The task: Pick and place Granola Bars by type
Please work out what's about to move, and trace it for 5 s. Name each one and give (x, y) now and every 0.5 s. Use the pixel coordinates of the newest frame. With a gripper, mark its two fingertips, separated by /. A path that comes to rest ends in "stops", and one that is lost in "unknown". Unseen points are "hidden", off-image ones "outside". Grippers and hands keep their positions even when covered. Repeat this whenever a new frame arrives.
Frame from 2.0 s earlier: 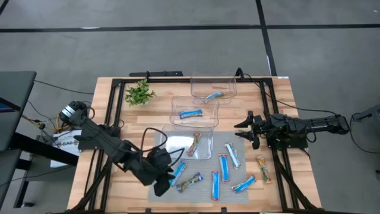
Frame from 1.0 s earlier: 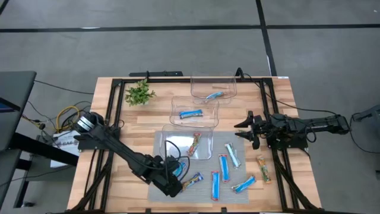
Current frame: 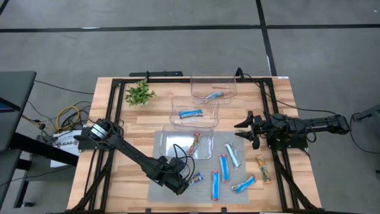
light blue granola bar: (178, 174) (178, 174) (178, 174) (178, 174) hidden (195, 184) (202, 170) (210, 132) (206, 96) (195, 97) (189, 105)
robot's left gripper: (177, 172)/(180, 175) (174, 171)/(180, 178) (174, 174)/(179, 181) (175, 178)/(177, 180) (185, 185)/(185, 187) (196, 186)/(196, 189) (201, 179)/(200, 181) (211, 122)/(212, 123) (206, 99)/(207, 100) (194, 103)/(195, 104) (186, 107)/(186, 110)

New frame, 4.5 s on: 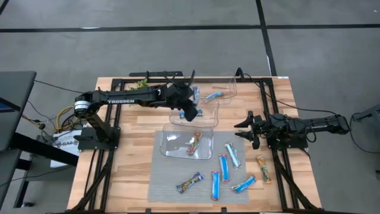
light blue granola bar: (195, 97) (189, 105) (189, 119) stops
robot's left gripper: (194, 103)/(195, 104) (186, 107)/(186, 110) (186, 106)/(188, 112) (203, 121)/(207, 123) (212, 129)/(213, 130) (195, 179)/(194, 183) (179, 212)/outside (182, 184)/(183, 191) (175, 170)/(177, 178) (182, 179)/(184, 186) (188, 181)/(189, 188)

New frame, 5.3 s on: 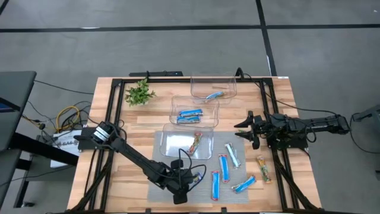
dark blue and yellow granola bar: (189, 182) (189, 182) (189, 183) (189, 184) (193, 194) (210, 201) (217, 196) (223, 157) (229, 111) (212, 107) (202, 107)
robot's left gripper: (188, 179)/(189, 186) (188, 178)/(189, 188) (187, 179)/(187, 189) (186, 185)/(186, 188) (189, 195)/(189, 197) (209, 207)/(208, 209) (214, 201)/(213, 202) (228, 156)/(228, 157) (229, 113)/(229, 113) (215, 111)/(216, 112) (195, 108)/(196, 110)

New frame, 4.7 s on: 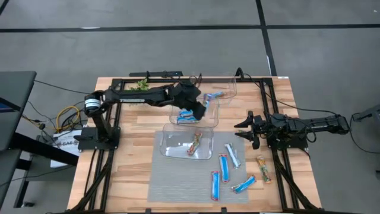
dark blue and yellow granola bar: (205, 105) (200, 109) (200, 119) (201, 125) stops
robot's left gripper: (205, 107)/(206, 108) (194, 109)/(195, 110) (193, 107)/(196, 111) (203, 117)/(206, 120) (214, 136)/(215, 139) (190, 145)/(190, 150) (161, 144)/(159, 150) (155, 138)/(153, 144) (151, 132)/(150, 139) stops

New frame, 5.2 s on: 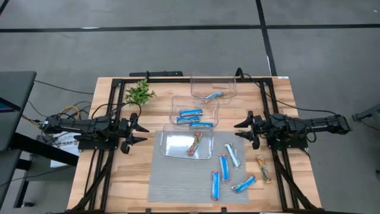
orange granola bar with blue back: (250, 133) (250, 133) (250, 133) (250, 133) (250, 133) (250, 133) (250, 133) (250, 133) (250, 133) (241, 126) (226, 115)
robot's right gripper: (235, 133)/(234, 127) (235, 131)/(234, 128) (239, 130)/(238, 126) (236, 137)/(235, 130) (236, 137)/(236, 130) (240, 133)/(241, 126) (245, 135)/(246, 129) (243, 136)/(244, 130) (242, 133)/(242, 131) (236, 130)/(237, 129) (225, 111)/(225, 110)

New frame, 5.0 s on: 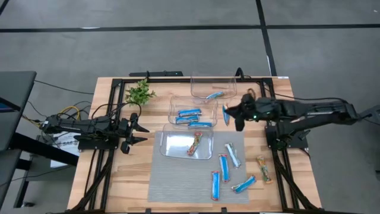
orange granola bar with blue back: (226, 115) (226, 105) (225, 80) (222, 78) (219, 82) (210, 87) stops
robot's right gripper: (225, 111)/(225, 110) (225, 102)/(226, 101) (222, 74)/(223, 73) (220, 74)/(222, 73) (218, 81)/(220, 80) (217, 83)/(222, 78) (222, 91)/(228, 88) (227, 113)/(231, 109) (239, 149)/(242, 144) (240, 159)/(244, 153) (234, 156)/(239, 150)

